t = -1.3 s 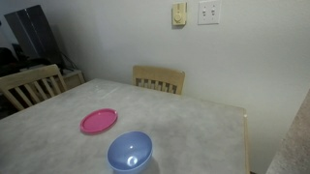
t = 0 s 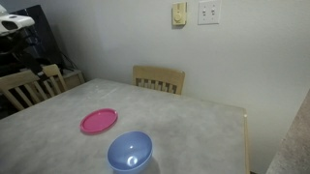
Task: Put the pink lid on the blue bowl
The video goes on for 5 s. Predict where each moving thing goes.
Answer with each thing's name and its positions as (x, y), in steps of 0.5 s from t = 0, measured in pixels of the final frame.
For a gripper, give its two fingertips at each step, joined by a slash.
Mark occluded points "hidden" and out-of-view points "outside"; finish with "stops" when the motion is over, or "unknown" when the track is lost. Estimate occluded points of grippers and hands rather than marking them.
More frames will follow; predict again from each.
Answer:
pink lid: (99, 121) (99, 121) (99, 121) (99, 121) (99, 121) (99, 121) (99, 121) (99, 121) (99, 121) (100, 119) (98, 111)
gripper: (46, 78)/(38, 73) (57, 90)/(47, 84) (59, 90)/(49, 84) (69, 98)/(58, 92) (85, 105)/(74, 101) (90, 112)/(82, 106) (94, 118)/(87, 112) (96, 116)/(90, 111) (94, 115)/(92, 113) (94, 114)/(93, 114) (91, 105)/(90, 105)

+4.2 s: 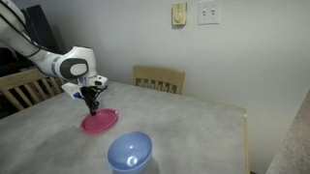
pink lid: (99, 121) (100, 118) (95, 104) (93, 106) (102, 118) (113, 131) (127, 138) (133, 143) (131, 145) (131, 151) (130, 153)
gripper: (94, 114)/(93, 113) (94, 113)/(92, 113) (89, 99)/(88, 99) (89, 99)/(88, 99) (92, 106)/(91, 105) (107, 115)/(105, 113) (114, 119)/(112, 117) (119, 125)/(117, 124) (117, 130)/(115, 129) (119, 135)/(117, 134) (120, 135)/(115, 130)

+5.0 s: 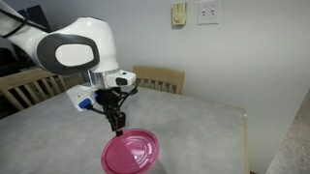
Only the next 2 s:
gripper: (120, 135)/(115, 130) (115, 119)/(107, 111) (100, 96)/(91, 90) (92, 90)/(84, 83) (87, 97)/(82, 87)

